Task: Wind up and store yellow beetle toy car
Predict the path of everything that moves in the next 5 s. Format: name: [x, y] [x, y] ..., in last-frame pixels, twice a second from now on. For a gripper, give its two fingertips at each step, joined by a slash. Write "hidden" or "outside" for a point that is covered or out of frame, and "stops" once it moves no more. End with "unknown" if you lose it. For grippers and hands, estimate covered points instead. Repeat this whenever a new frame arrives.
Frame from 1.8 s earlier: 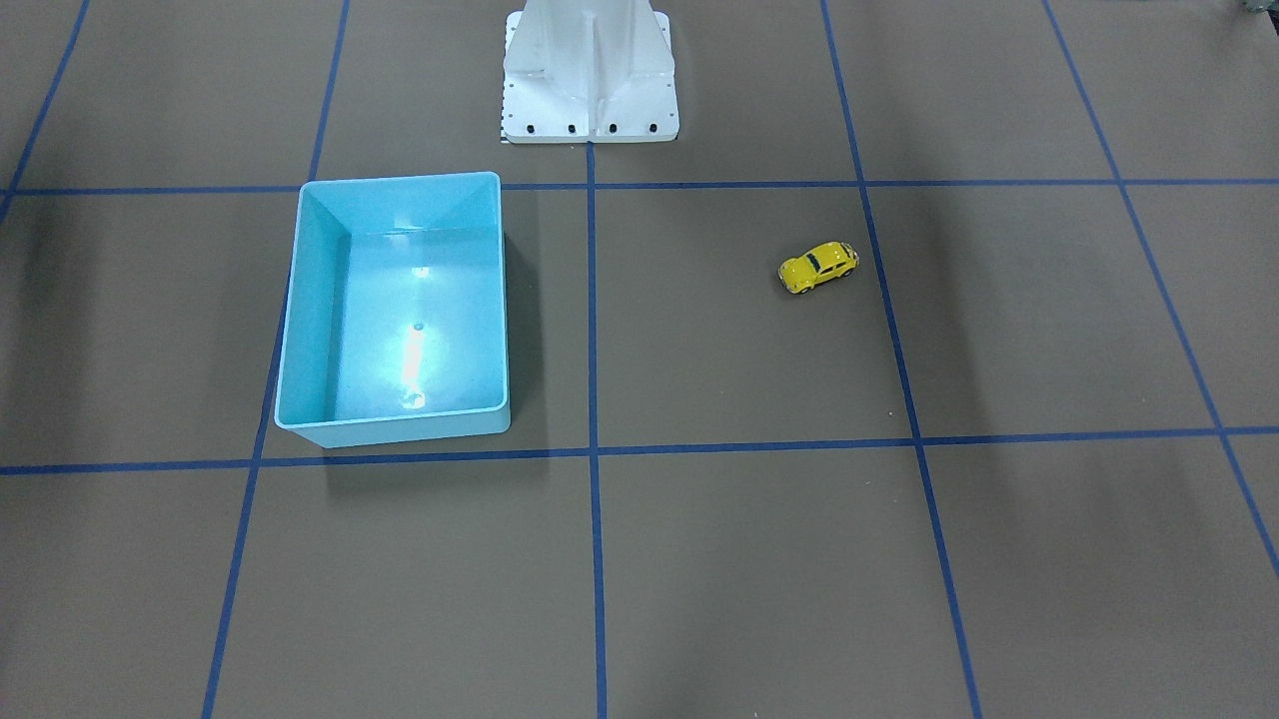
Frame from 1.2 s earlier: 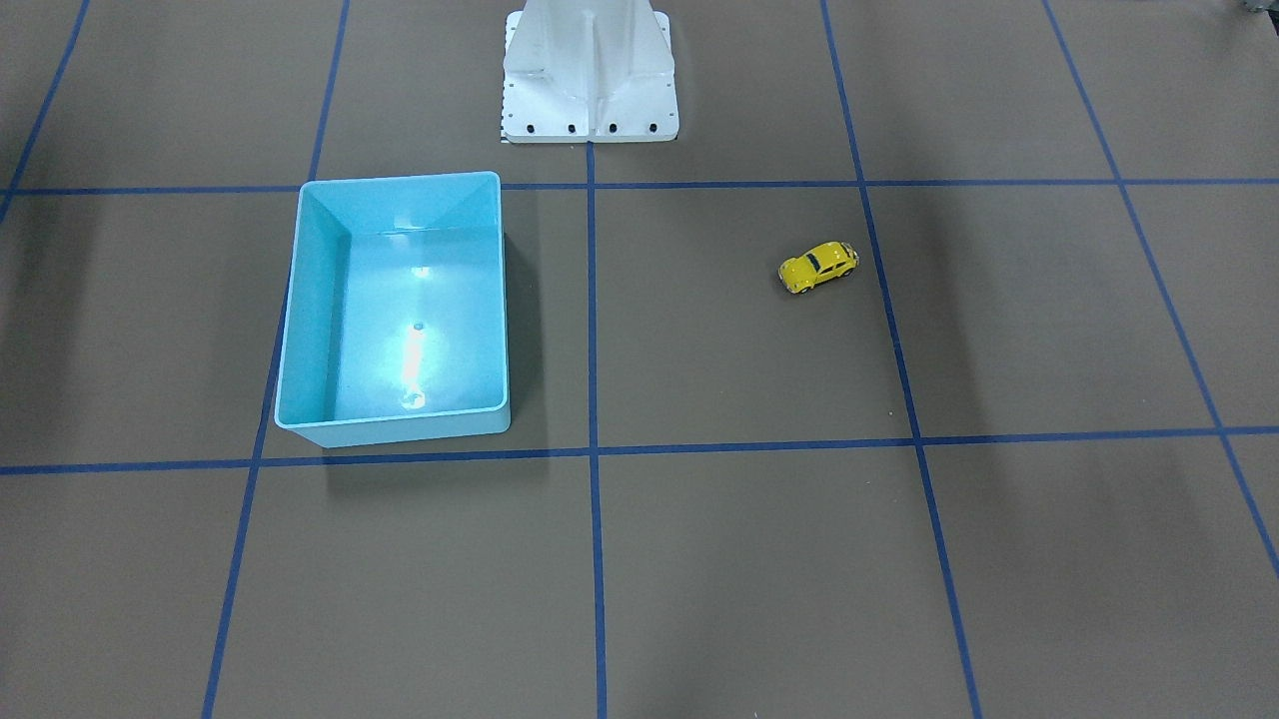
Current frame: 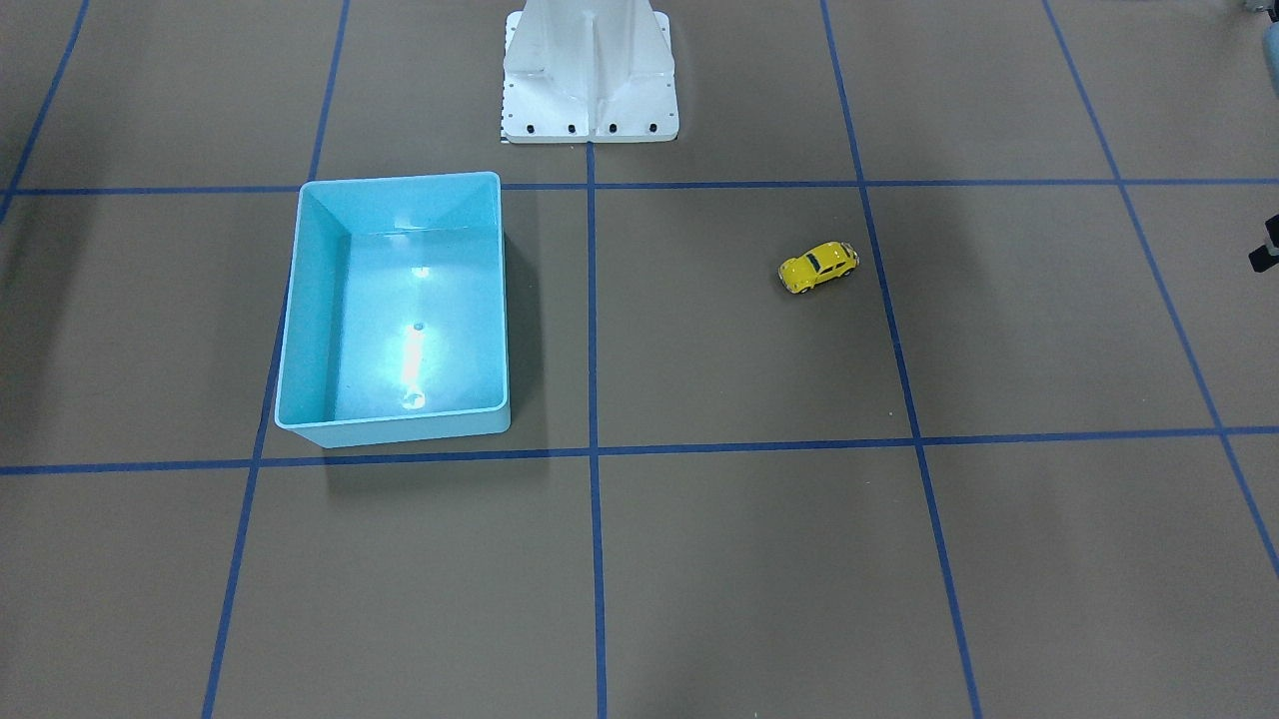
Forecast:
robot's left gripper: outside/[1254, 266] [1259, 278]/[1166, 259] [1032, 294]/[956, 246] [909, 279]/[852, 222] [849, 265]/[803, 208] [811, 268]/[770, 214] [807, 276]/[769, 226] [812, 275]/[777, 227] [821, 283]/[787, 235] [825, 287]/[791, 240] [821, 294]/[788, 247]

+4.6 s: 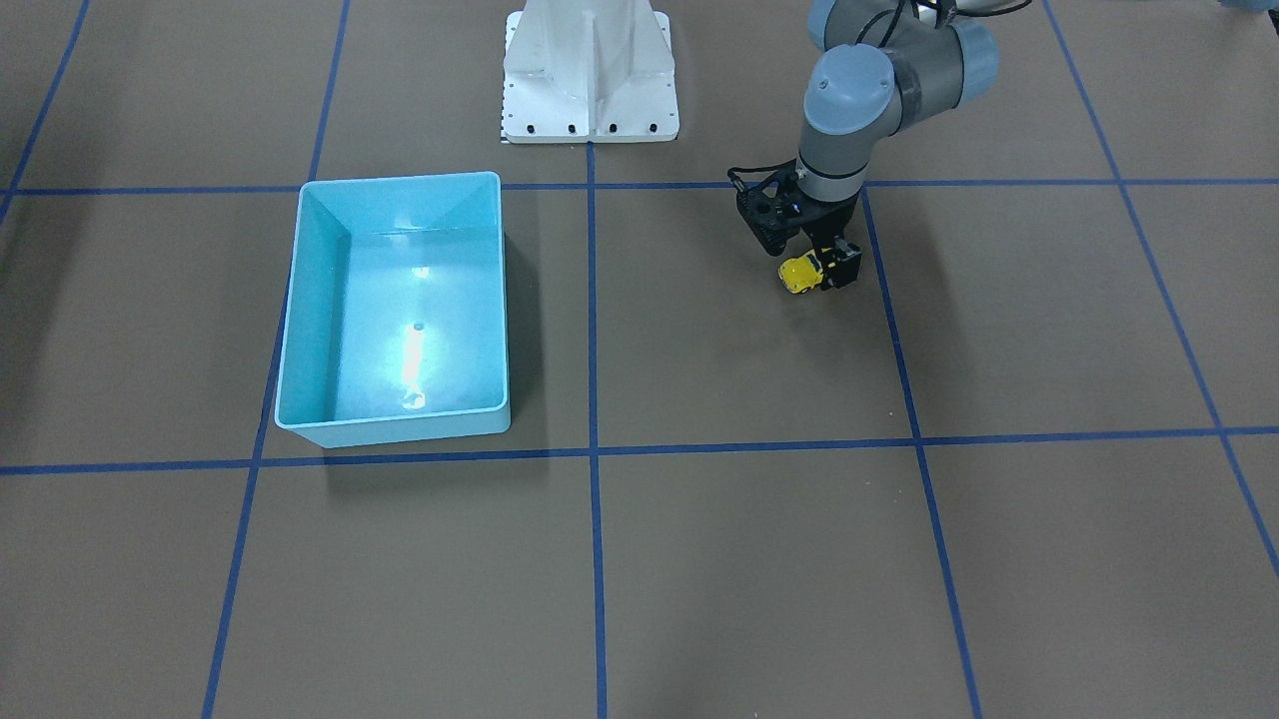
robot's left gripper: [825, 288]/[791, 240] [821, 294]/[788, 247] [820, 296]/[787, 248] [815, 297]/[783, 249] [817, 299]/[785, 252] [817, 300]/[787, 256] [812, 296]/[793, 270] [819, 298]/[802, 269] [808, 297]/[794, 267] [792, 297]/[782, 266] [782, 301]/[774, 271]

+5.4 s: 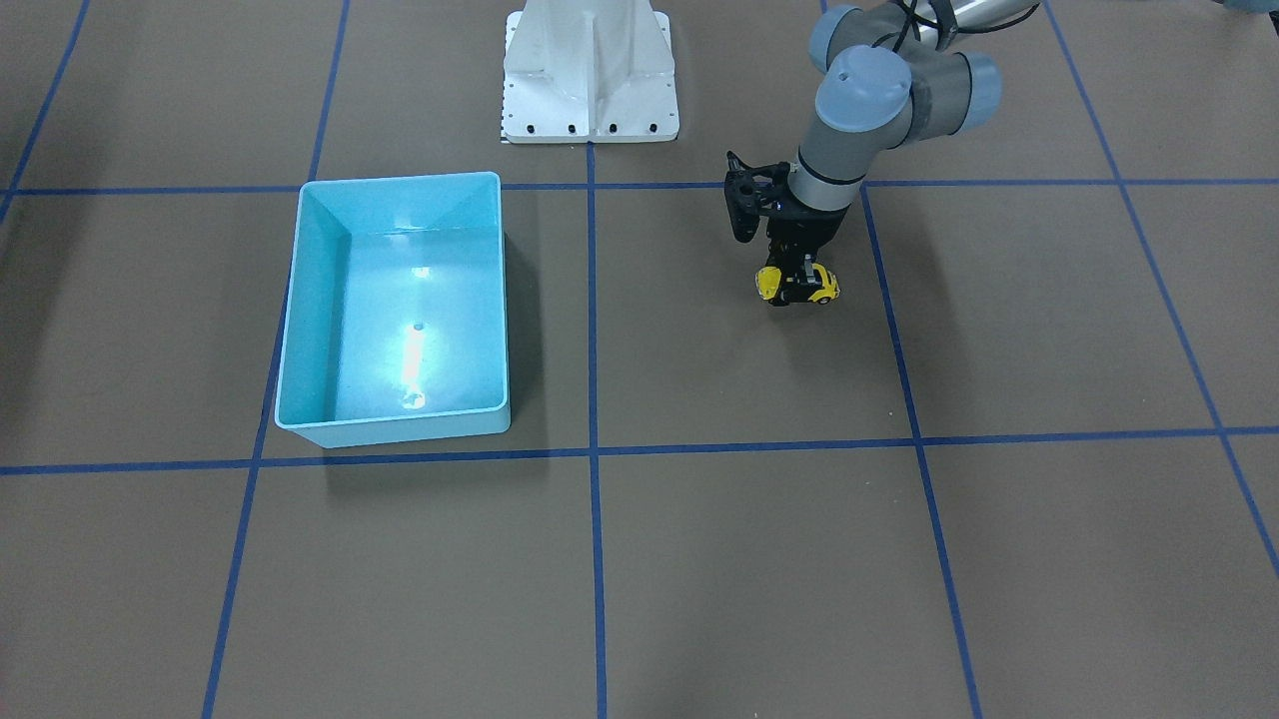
yellow beetle toy car: [797, 284] [802, 289] [812, 289] [830, 285] [852, 279] [874, 273] [834, 279] [773, 289] [705, 300] [630, 312] [560, 324]
robot's left gripper: [778, 305]/[771, 276] [780, 312]/[773, 283] [792, 311]/[784, 283] [812, 306]/[804, 277] [831, 297]/[823, 269] [853, 293]/[845, 265] [884, 288]/[875, 260] [907, 296]/[888, 245] [922, 304]/[901, 253] [951, 308]/[926, 255] [965, 308]/[933, 254]

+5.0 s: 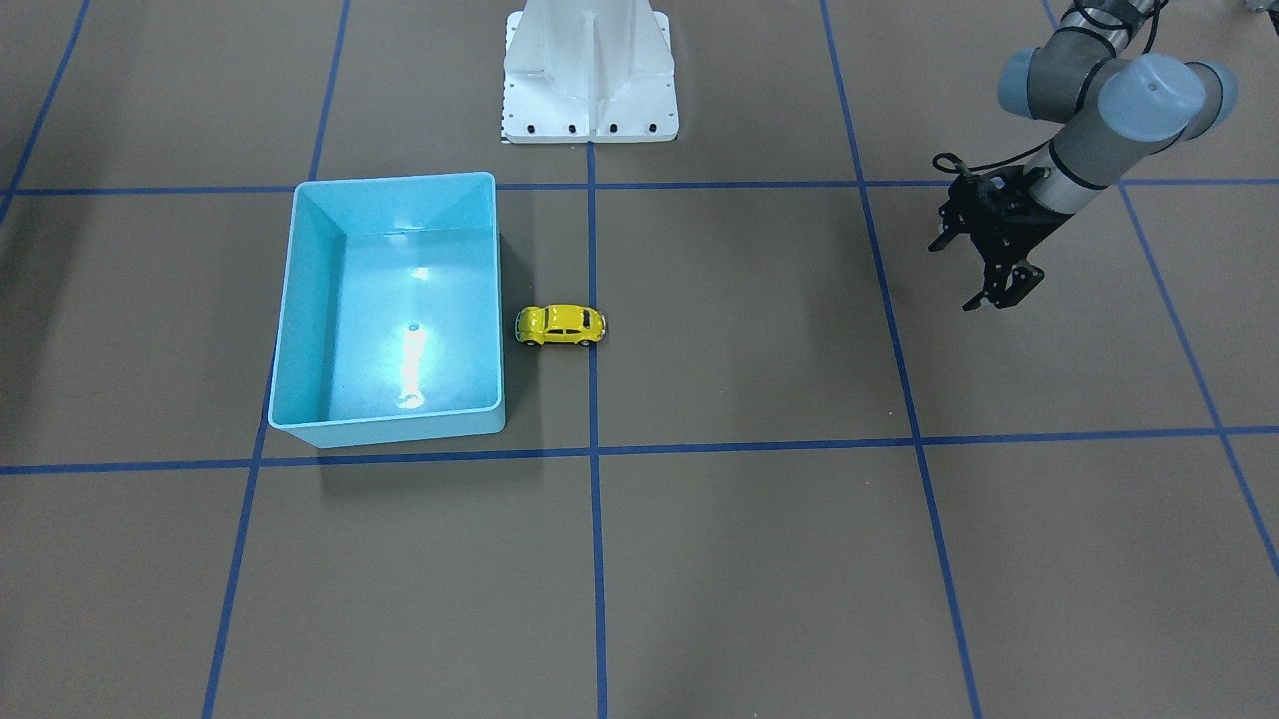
robot's left gripper: [965, 308]/[934, 254] [1009, 317]/[957, 269] [1135, 328]/[1062, 302] [1269, 305]/[1186, 297] outside/[1269, 274] outside outside outside outside outside outside
robot's right gripper: outside outside outside [199, 341]/[105, 393] [383, 269]/[303, 327] [494, 207]/[440, 269] [560, 202]/[531, 266] [589, 256]/[571, 317] [583, 273]/[573, 332] [572, 285]/[563, 344] [568, 297]/[559, 354]

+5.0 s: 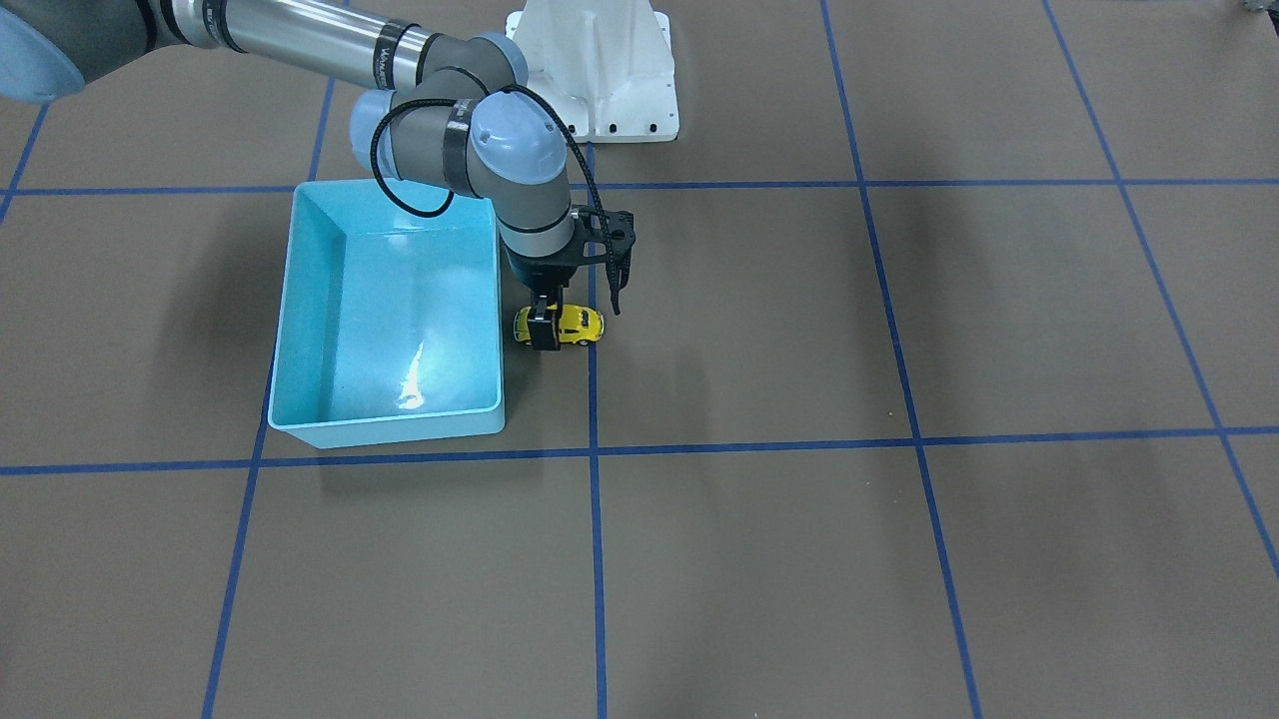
yellow beetle toy car: [560, 324] [559, 324] [558, 319] [558, 246] [474, 249] [390, 254] [392, 276] [404, 284] [414, 290] stops
robot's right gripper: [568, 295]/[558, 353] [570, 310]/[563, 359] [570, 315]/[565, 344] [570, 236]/[565, 265] [480, 211]/[476, 242] [396, 241]/[393, 273] [396, 267]/[396, 298] [409, 267]/[409, 297] [409, 246]/[406, 301] [357, 235]/[343, 303] [184, 227]/[135, 296]

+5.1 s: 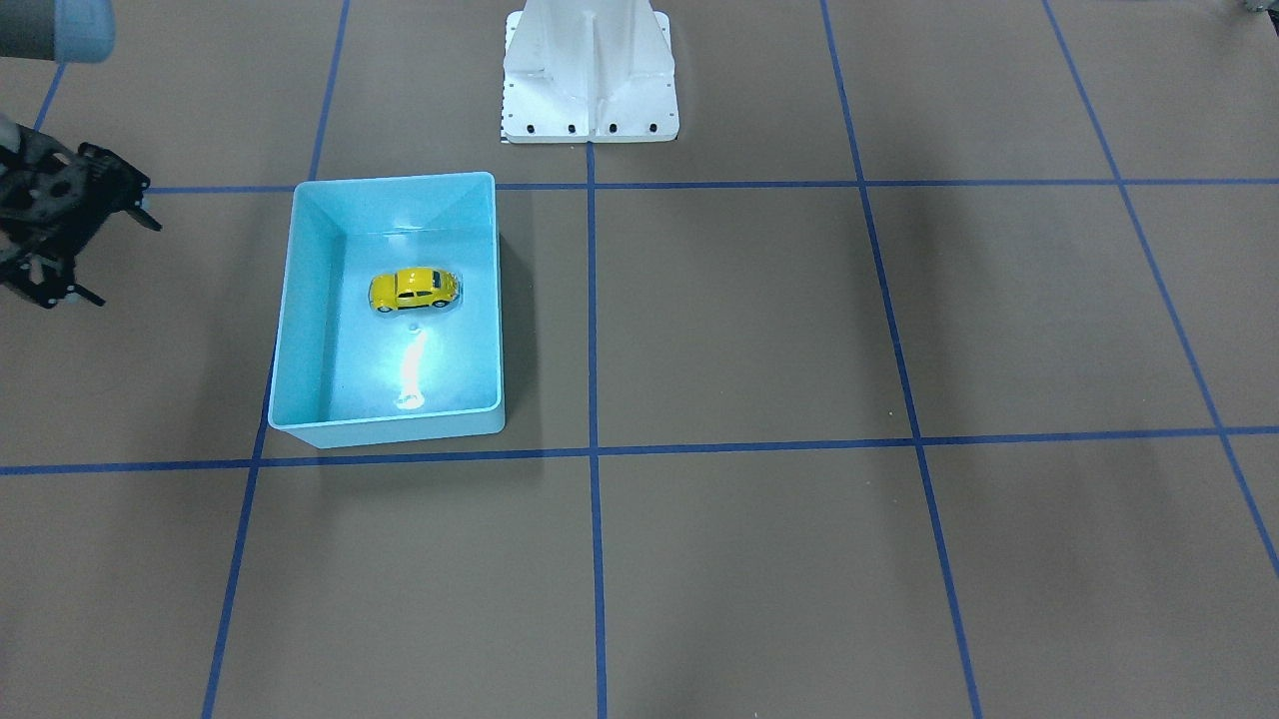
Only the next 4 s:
robot's right gripper: [142, 228]/[83, 295] outside outside outside outside outside outside stops

